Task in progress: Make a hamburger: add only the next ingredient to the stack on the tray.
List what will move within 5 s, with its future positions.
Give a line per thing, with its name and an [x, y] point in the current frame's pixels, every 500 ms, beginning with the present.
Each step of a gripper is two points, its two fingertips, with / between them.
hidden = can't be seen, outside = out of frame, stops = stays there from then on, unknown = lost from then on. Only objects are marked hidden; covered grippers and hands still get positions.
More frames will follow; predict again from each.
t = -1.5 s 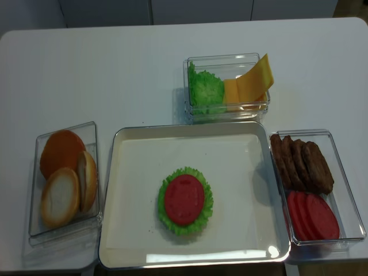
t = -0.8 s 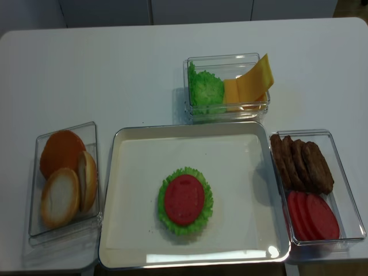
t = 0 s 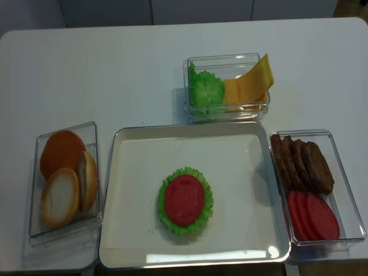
brown meat patty: [281, 161] [281, 161] [281, 161] [281, 161] [281, 161] [281, 161] [282, 161] [285, 153] [289, 136] [248, 153] hidden
black robot gripper: outside outside [354, 161]/[367, 160] [320, 146]/[337, 145] [285, 150]/[302, 148] [272, 154]/[287, 153] [274, 157]/[286, 156] [279, 153]/[288, 151] [285, 146]/[294, 144] [237, 162]/[247, 160] [187, 176]/[195, 180]

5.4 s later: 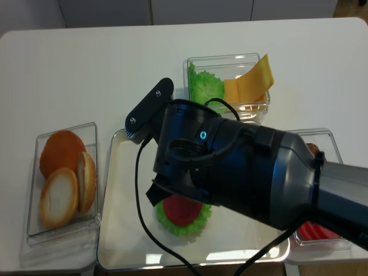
black robot gripper: [179, 184]/[187, 189] [177, 187]/[185, 192] [175, 187]/[187, 193] [179, 179]/[198, 186] [196, 163]/[216, 165] [216, 147]/[238, 145] [302, 146]/[321, 145] outside outside outside outside

